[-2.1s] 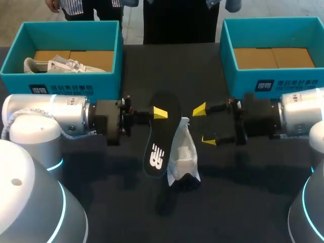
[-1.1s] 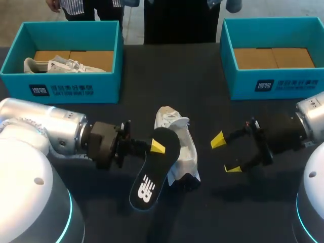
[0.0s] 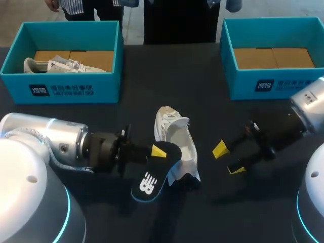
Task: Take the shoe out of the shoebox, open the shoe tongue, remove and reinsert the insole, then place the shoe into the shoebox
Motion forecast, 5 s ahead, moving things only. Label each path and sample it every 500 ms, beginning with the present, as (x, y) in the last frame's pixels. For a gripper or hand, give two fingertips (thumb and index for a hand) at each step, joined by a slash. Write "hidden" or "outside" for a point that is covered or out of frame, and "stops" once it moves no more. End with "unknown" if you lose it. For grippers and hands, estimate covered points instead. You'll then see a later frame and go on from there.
black insole: (156, 171) (162, 171) (165, 167) (167, 165) (168, 164) (170, 162) (172, 160) (173, 161) (174, 159) (175, 155) (176, 155)
hand on the left: (57, 8)/(57, 12) (58, 8)/(58, 12) (58, 8)/(58, 12) (59, 9)/(59, 12) (59, 11)/(57, 15) (58, 14)/(55, 18) (58, 17)/(52, 21) (60, 14)/(58, 19) (63, 14)/(64, 20) (67, 11)/(65, 16) (80, 12)/(73, 14)
robot's left gripper: (165, 157)/(165, 158) (173, 159)/(172, 161) (174, 158)/(174, 160) (177, 157)/(177, 158) (180, 157)/(180, 159) (181, 154)/(180, 156) (181, 154)/(181, 155) (182, 156)/(182, 157) (183, 154)/(183, 155) stops
robot's right gripper: (215, 157)/(228, 171) (219, 169)/(231, 179) (210, 175)/(223, 183) (205, 175)/(218, 183) (202, 175)/(214, 181) (199, 171)/(211, 178) stops

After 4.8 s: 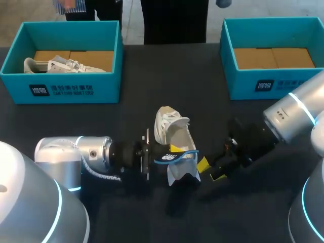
black insole: (176, 155) (176, 155) (177, 157) (178, 158) (179, 157) (181, 154) (181, 153) (182, 154) (183, 158) stops
hand on the left: (74, 8)/(67, 10) (89, 19)/(81, 20) (79, 17)/(69, 17) (70, 15)/(58, 14) (69, 13)/(57, 12) (81, 18)/(67, 19) (86, 19)/(69, 21) (86, 16)/(69, 21) outside (105, 17)/(91, 23) (105, 18)/(91, 24)
hand on the right: outside outside outside outside (286, 7)/(282, 11) (283, 9)/(280, 13) (292, 10)/(288, 14) (306, 11)/(302, 15) (310, 13)/(305, 16) stops

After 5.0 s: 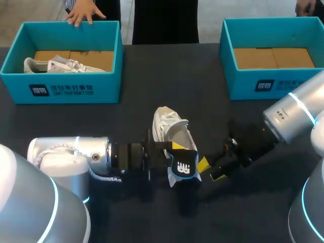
black insole: (183, 160) (183, 159) (184, 153) (184, 153) (183, 150) (182, 149) (182, 149) (181, 148) (181, 147) (181, 145) (180, 143)
hand on the left: (105, 18)/(91, 24) (95, 15)/(89, 20) (65, 12)/(62, 17) (71, 13)/(68, 18) (69, 13)/(67, 17) (70, 13)/(68, 17) (70, 13)/(68, 17) (70, 13)/(68, 17) (70, 13)/(68, 17) (80, 12)/(77, 17) outside
robot's left gripper: (184, 149)/(184, 158) (186, 150)/(186, 158) (188, 152)/(188, 154) (188, 153)/(188, 155) (187, 151)/(187, 153) (187, 150)/(187, 152) (189, 148)/(189, 155) (190, 149)/(190, 155) (189, 153)/(189, 155) (189, 152)/(189, 154) (188, 150)/(188, 151)

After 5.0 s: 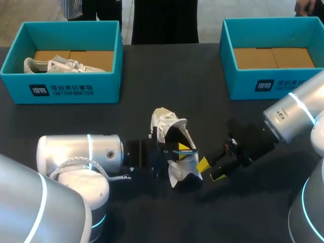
hand on the left: outside outside outside (67, 13)/(65, 17) (82, 8)/(79, 12) (91, 5)/(88, 9) outside outside outside outside (107, 2)/(107, 9)
hand on the right: (310, 13)/(306, 16) (310, 13)/(305, 16) (310, 13)/(305, 16) (309, 13)/(305, 16) (298, 7)/(295, 11) (292, 4)/(289, 8) outside outside outside outside outside

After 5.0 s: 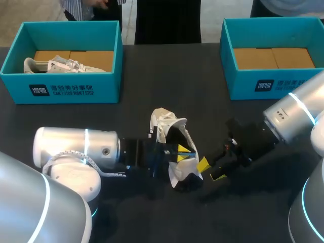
hand on the left: (107, 2)/(107, 9) (85, 15)/(82, 20) (78, 16)/(74, 21) (74, 16)/(72, 21) (73, 16)/(71, 21) outside outside outside outside (76, 16)/(75, 20) (71, 14)/(70, 18)
hand on the right: outside (254, 4)/(252, 8) (261, 12)/(256, 16) (269, 7)/(265, 14) (261, 7)/(257, 13) (252, 9)/(249, 15) (244, 11)/(242, 16) (243, 11)/(241, 16) (245, 11)/(242, 16) (246, 11)/(243, 16) (244, 10)/(241, 15)
robot's left gripper: (188, 152)/(188, 155) (186, 151)/(186, 152) (188, 147)/(187, 153) (186, 148)/(185, 156) (184, 152)/(184, 154) (187, 146)/(185, 158) (181, 150)/(179, 157) (180, 154)/(179, 155) (179, 153)/(179, 154) (183, 149)/(181, 159) (182, 148)/(179, 160)

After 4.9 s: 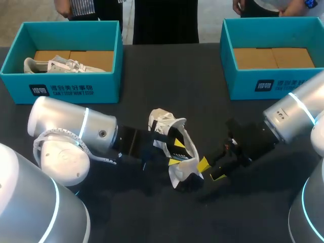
hand on the right: (243, 10)/(240, 15) (246, 11)/(242, 16) (260, 6)/(256, 11) (263, 5)/(259, 10) (266, 5)/(263, 9) stops
robot's left gripper: (183, 148)/(180, 160) (176, 147)/(172, 159) (172, 142)/(167, 152) (174, 139)/(167, 147) (179, 138)/(172, 145) (186, 141)/(179, 145) (181, 145)/(180, 145) (182, 145)/(182, 145) (180, 150)/(180, 151) (182, 158)/(182, 159) (178, 163)/(178, 163)
robot's right gripper: (199, 171)/(211, 178) (199, 171)/(211, 178) (199, 170)/(211, 176) (209, 166)/(222, 165) (226, 154)/(241, 153) (241, 148)/(255, 149) (242, 149)/(256, 149) (242, 149)/(256, 149) (242, 149)/(256, 149) (244, 149)/(259, 149) (249, 150)/(264, 150)

